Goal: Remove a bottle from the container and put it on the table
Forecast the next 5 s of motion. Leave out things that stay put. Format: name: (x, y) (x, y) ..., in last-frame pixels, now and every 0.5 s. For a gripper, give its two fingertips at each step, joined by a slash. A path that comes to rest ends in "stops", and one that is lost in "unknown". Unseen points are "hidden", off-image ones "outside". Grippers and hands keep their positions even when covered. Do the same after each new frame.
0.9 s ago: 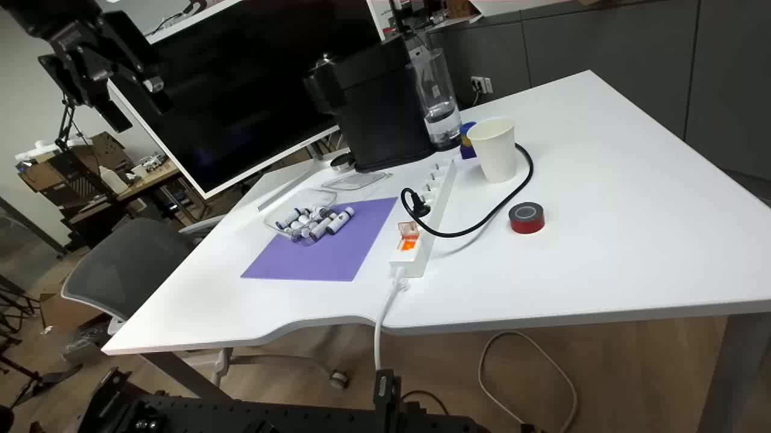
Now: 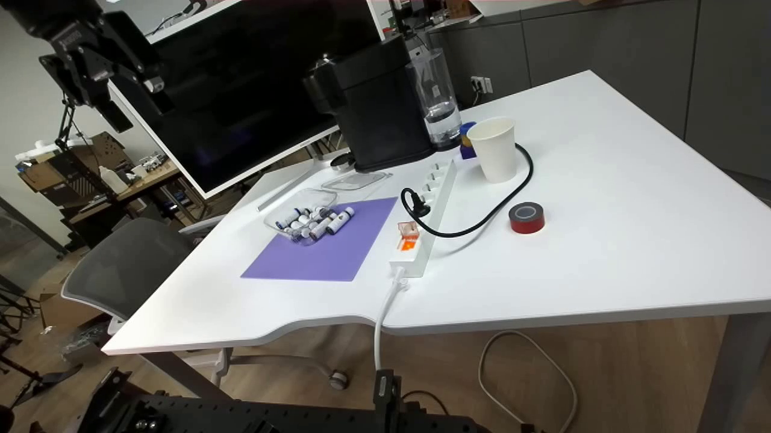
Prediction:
gripper: (169, 110)/(129, 128) (257, 82)/(223, 103) (319, 108)/(287, 133) (318, 134)/(287, 161) (321, 156)/(286, 182) (323, 181)/(291, 205) (322, 188)/(299, 209) (323, 192)/(300, 213) (325, 194)/(301, 216) (328, 200)/(302, 222) (329, 212)/(313, 225)

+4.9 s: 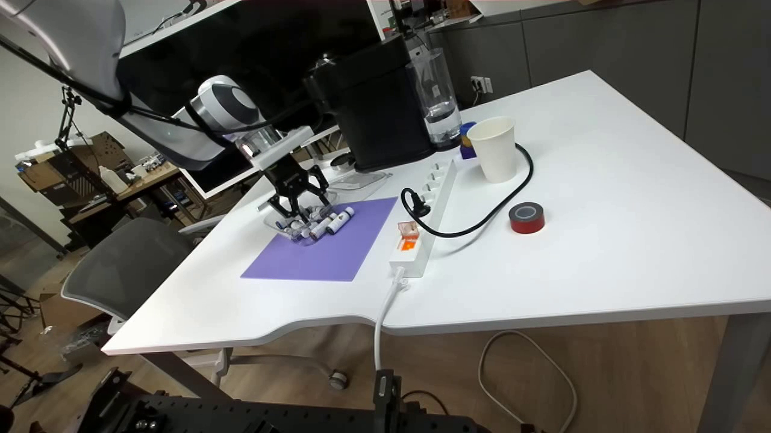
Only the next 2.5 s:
small white bottle with dark cap: (318, 213) (317, 212) (303, 188) (313, 192) (338, 210) (351, 234)
gripper: (330, 208)/(310, 225) (325, 213)/(317, 220) (307, 185)/(299, 192) (312, 183)/(301, 191) (354, 209)/(342, 216) (356, 232)/(344, 239)

